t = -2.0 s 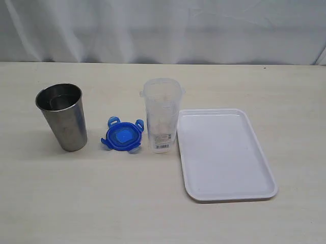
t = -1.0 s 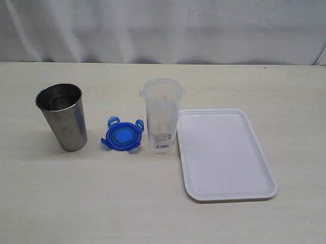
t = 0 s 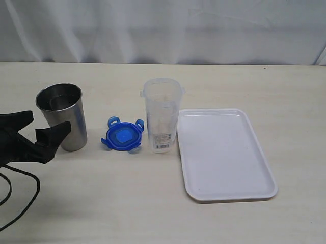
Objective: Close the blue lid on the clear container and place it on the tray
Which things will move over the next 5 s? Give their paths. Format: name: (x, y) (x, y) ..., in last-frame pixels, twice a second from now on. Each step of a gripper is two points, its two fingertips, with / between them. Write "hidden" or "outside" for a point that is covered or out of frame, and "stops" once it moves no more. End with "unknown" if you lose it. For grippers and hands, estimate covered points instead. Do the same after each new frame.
stainless steel cup: (63, 116) (63, 116) (63, 116) (63, 116) (63, 116) (63, 116) (63, 116) (63, 116) (65, 117) (66, 118) (65, 102)
robot's left gripper: (33, 115)/(68, 126) (39, 118)/(73, 130) (34, 115)/(74, 128) (43, 114)/(80, 126) (46, 109)/(82, 119) (50, 104)/(86, 114) (50, 104)/(86, 114) (50, 104)/(86, 114) (59, 106)/(85, 115) (63, 107)/(89, 118) (58, 91)/(86, 102)

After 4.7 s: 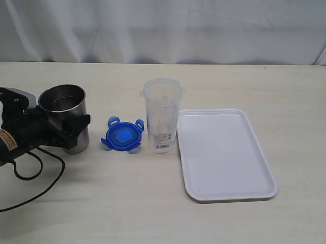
stainless steel cup: (66, 118) (64, 91) (83, 76) (106, 65) (130, 53) (133, 56) (135, 56) (136, 57) stops
robot's left gripper: (63, 106)/(89, 117) (59, 80)/(86, 91) (73, 51)/(97, 59) (104, 43)/(130, 55) (126, 41)/(152, 56) (131, 44)/(155, 64) (134, 44)/(155, 69) (135, 42)/(154, 71) (136, 41)/(154, 72) (137, 40)/(153, 73) (136, 40)/(151, 74)

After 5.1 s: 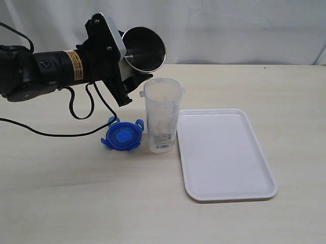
stainless steel cup: (137, 58) (136, 56) (136, 55) (137, 55) (135, 52) (135, 52) (136, 52) (136, 52) (130, 50) (113, 44) (98, 41)
robot's left gripper: (136, 40)/(151, 74) (134, 37)/(150, 71) (135, 37)/(149, 72) (135, 36)/(148, 72) (135, 34)/(147, 71) (135, 33)/(146, 70) (135, 33)/(145, 70) (135, 33)/(145, 71) (128, 32)/(147, 64) (99, 41)/(127, 51) (96, 31)/(121, 36)

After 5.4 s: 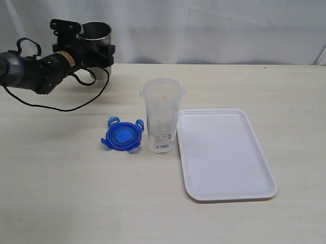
stainless steel cup: (97, 50) (83, 55) (73, 59) (73, 59) (73, 60) (73, 60) stops
robot's left gripper: (89, 41)/(114, 47) (66, 49)/(90, 51) (67, 51)/(92, 54) (67, 52)/(92, 55) (65, 52)/(93, 55) (61, 58)/(90, 61) (57, 60)/(88, 63) (49, 70)/(73, 71) (40, 102)/(47, 102) (18, 91)/(23, 91) outside

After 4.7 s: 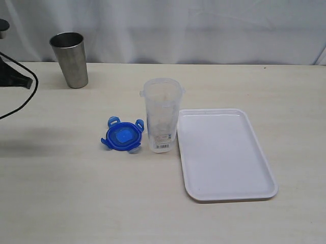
robot's left gripper: (7, 82)/(7, 82) (6, 70)/(6, 70) outside outside (59, 99)/(59, 99) (83, 131)/(98, 131) (94, 152)/(108, 146) (93, 145)/(106, 137) (101, 147)/(114, 139) (102, 142)/(110, 138) (105, 138)/(106, 138)

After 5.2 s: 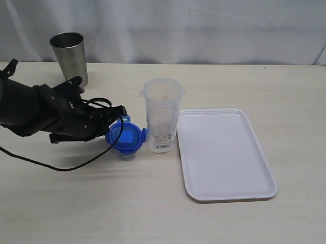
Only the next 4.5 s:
blue clip lid: (125, 137) (120, 102) (126, 64) (136, 50) (143, 54) (151, 59) (155, 59) (159, 59) (163, 59) (165, 60)
robot's left gripper: (108, 130)/(109, 129) (113, 87)/(114, 87) (118, 48)/(119, 48) (131, 35)/(132, 36) (156, 35)/(157, 36) (148, 43)/(148, 44) (164, 47)/(165, 48) (175, 44)/(175, 46) (172, 50)/(172, 51) (172, 56)/(172, 57)

